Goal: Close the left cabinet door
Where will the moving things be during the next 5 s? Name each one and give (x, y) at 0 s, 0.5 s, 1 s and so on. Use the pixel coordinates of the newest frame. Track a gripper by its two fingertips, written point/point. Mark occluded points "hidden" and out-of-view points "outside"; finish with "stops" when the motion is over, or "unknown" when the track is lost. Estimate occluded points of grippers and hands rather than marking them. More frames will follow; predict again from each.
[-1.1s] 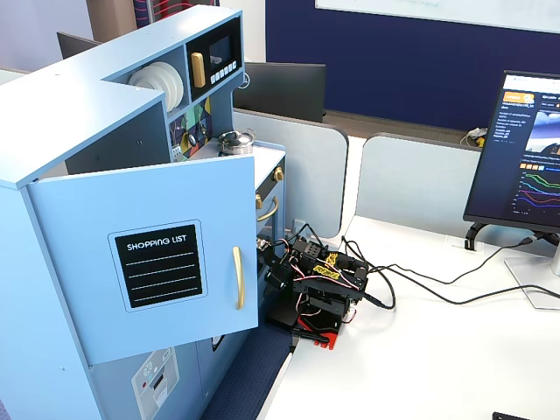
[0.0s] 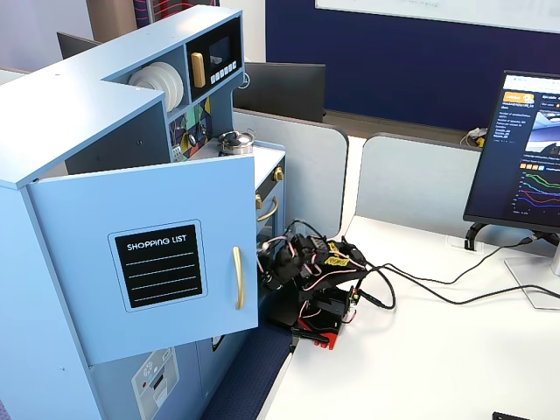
blue cabinet door with shopping list: (155, 257) (155, 257) (155, 257) (155, 257) (155, 257) (153, 254) (143, 242) (125, 229) (115, 226) stops
black robot gripper: (256, 298)/(252, 292) (245, 288)/(241, 277) (244, 277)/(241, 265) (255, 302)/(248, 290) (266, 326)/(256, 316) (260, 332)/(246, 324) (217, 303)/(204, 295) (173, 267)/(167, 256) (164, 251)/(160, 240) (185, 255)/(182, 246) (223, 264)/(221, 258)

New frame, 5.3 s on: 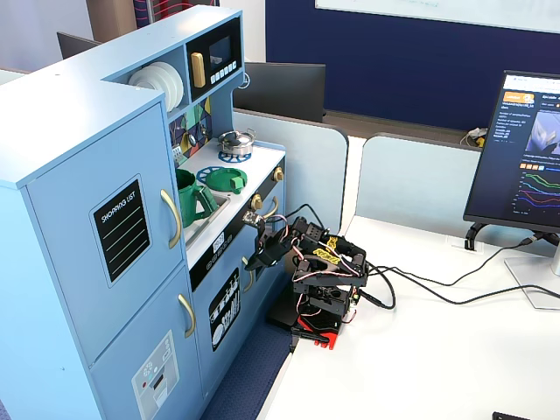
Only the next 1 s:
black robot gripper: (246, 270)/(244, 266) (259, 288)/(256, 283) (265, 296)/(263, 292)

